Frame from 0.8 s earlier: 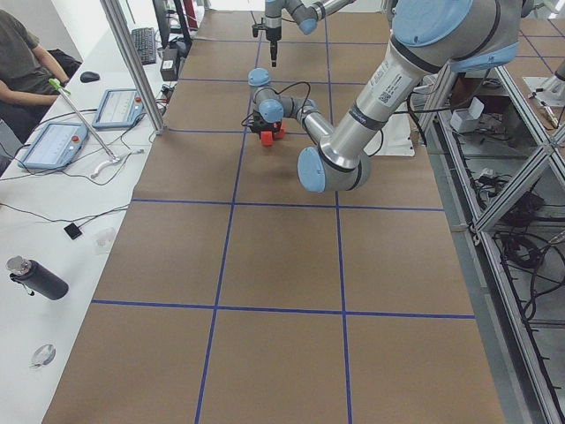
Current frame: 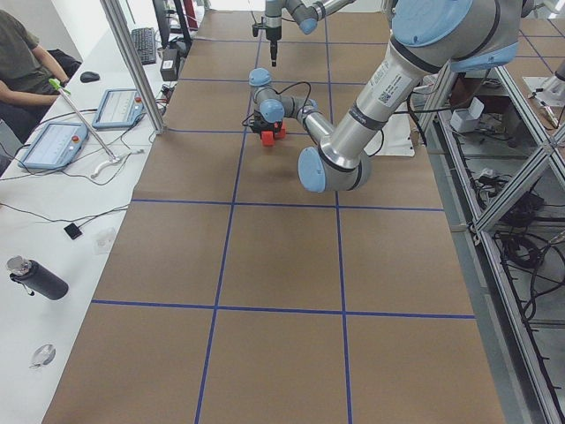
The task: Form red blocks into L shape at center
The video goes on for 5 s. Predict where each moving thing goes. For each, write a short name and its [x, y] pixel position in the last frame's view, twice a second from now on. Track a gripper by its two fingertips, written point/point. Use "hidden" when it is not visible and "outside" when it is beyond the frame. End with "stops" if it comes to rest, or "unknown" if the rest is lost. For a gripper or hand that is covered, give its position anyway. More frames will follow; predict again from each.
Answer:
robot's left gripper: [273, 138]/[262, 138] [275, 138]/[261, 138] [277, 136]/[258, 136] [280, 133]/[261, 134] [284, 128]/[265, 129] [287, 124]/[267, 125] [278, 115]/[259, 112] [278, 146]/[260, 134] [269, 202]/[258, 182] [246, 257]/[244, 230] [236, 275]/[237, 247]
robot's right gripper: [274, 68]/[275, 61] [274, 68]/[275, 61] [274, 68]/[275, 61] [274, 68]/[275, 61] [274, 68]/[275, 61] [274, 68]/[275, 61] [274, 68]/[275, 61] [271, 63]/[272, 56] [265, 51]/[267, 45] [265, 38]/[266, 32] [264, 31]/[264, 25]

